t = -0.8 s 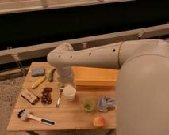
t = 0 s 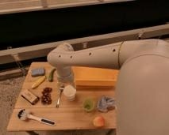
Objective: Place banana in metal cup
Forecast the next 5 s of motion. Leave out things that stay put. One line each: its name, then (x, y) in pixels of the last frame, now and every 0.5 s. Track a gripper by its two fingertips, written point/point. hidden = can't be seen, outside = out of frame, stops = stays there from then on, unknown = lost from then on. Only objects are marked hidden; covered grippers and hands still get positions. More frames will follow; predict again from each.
robot's right gripper: (59, 88)/(75, 86) (59, 88)/(75, 86) (59, 88)/(75, 86) (57, 87)/(73, 85) (44, 84)/(60, 82) (39, 82)/(54, 81) (35, 82)/(49, 82) (30, 82)/(44, 81) (28, 82)/(42, 81) (33, 82)/(45, 80) (38, 83)/(42, 82)

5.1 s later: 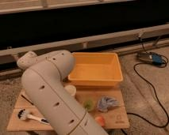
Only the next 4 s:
yellow banana: hidden hidden hidden hidden (57, 67) (61, 69) (63, 71) stops
robot's right gripper: (39, 83)/(41, 82) (40, 81)/(41, 81) (42, 75)/(43, 75) (49, 69)/(50, 68) (56, 65)/(57, 65) (60, 66)/(61, 66) (61, 68)/(64, 67) (57, 69)/(69, 67) (53, 70)/(70, 67)

